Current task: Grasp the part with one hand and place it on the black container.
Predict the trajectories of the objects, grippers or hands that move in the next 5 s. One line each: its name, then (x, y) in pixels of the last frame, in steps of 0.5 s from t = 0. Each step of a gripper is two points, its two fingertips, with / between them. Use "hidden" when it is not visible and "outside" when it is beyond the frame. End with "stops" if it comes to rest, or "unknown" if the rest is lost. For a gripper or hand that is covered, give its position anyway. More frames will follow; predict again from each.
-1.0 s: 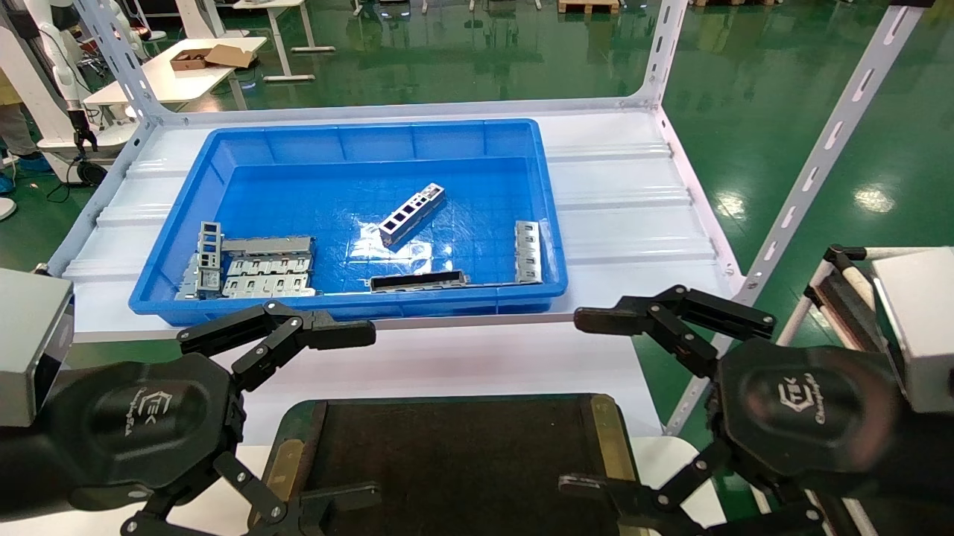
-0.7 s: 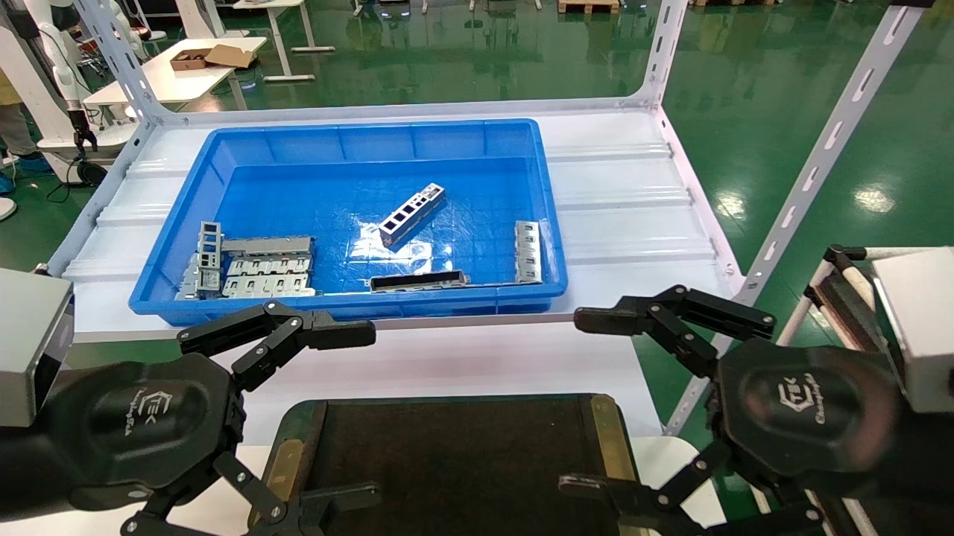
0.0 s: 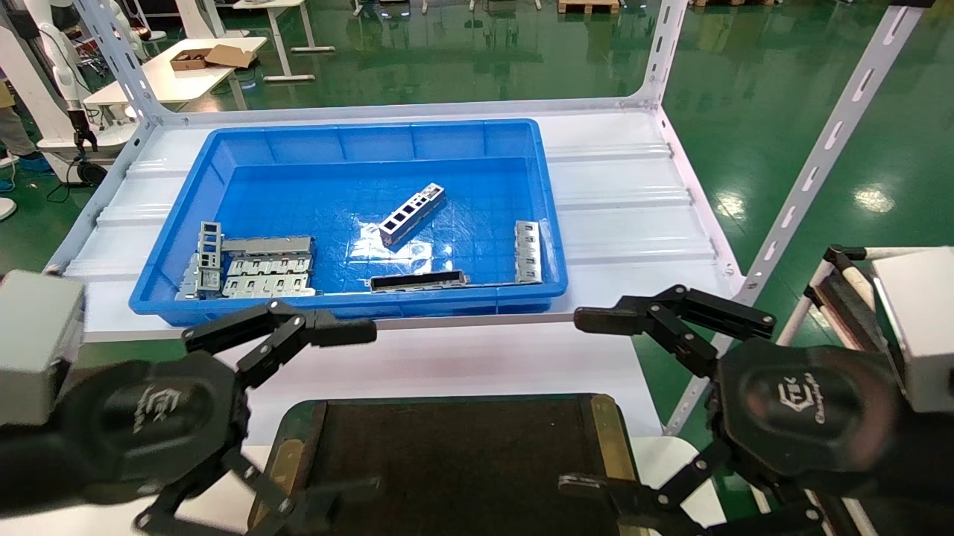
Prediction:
perforated silver metal bracket: (411, 214) (411, 214) (411, 214) (411, 214) (412, 215) (416, 208) (442, 183) (498, 261) (524, 470) (487, 470) (472, 440)
robot's left gripper: (373, 442)/(362, 327) (411, 278)/(373, 225) (428, 220)/(385, 190) (437, 223)/(395, 198) (423, 226)/(391, 207) (415, 219)/(400, 210) (437, 175)/(428, 168) (476, 270)/(470, 259) (492, 477)/(486, 466) (480, 462)/(471, 459) (467, 446)/(458, 446)
robot's right gripper: (573, 483)/(574, 316) (573, 483)/(574, 316) (573, 483)/(574, 316) (571, 479)/(571, 318) (557, 455)/(559, 332) (543, 416)/(545, 361) (541, 394)/(541, 381) stops

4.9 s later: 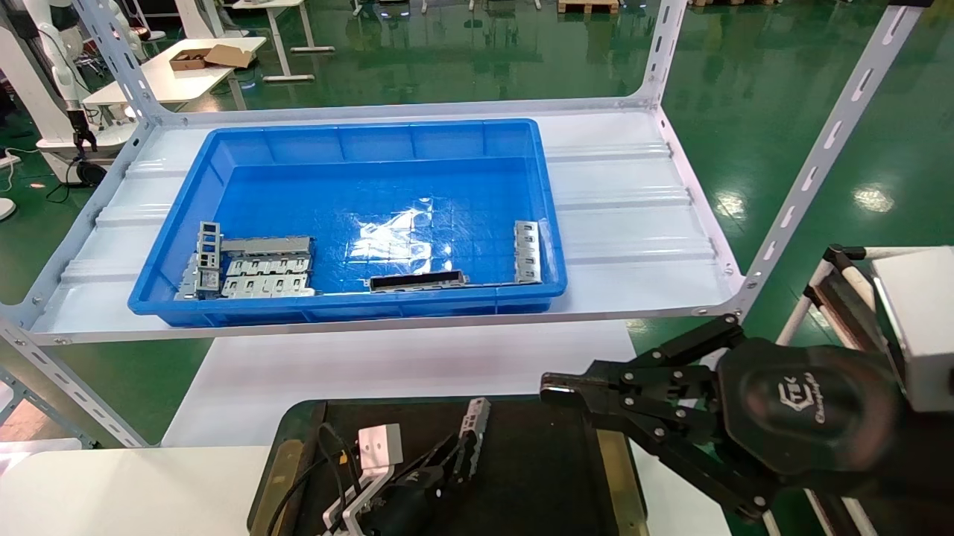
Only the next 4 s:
perforated silver metal bracket: (471, 438) (474, 451) (476, 455) (478, 458) stops
robot's left gripper: (469, 445)/(460, 445) (469, 455)/(460, 456) (472, 462)/(462, 464) (474, 457)/(453, 457) (488, 456)/(448, 442) (488, 506)/(447, 465) (465, 533)/(433, 463) (441, 508)/(416, 419) (423, 480)/(404, 379)
robot's right gripper: (540, 391)/(541, 383) (540, 391)/(541, 383) (541, 392)/(541, 383) (542, 411)/(544, 366) (553, 449)/(556, 337) (569, 477)/(570, 319) stops

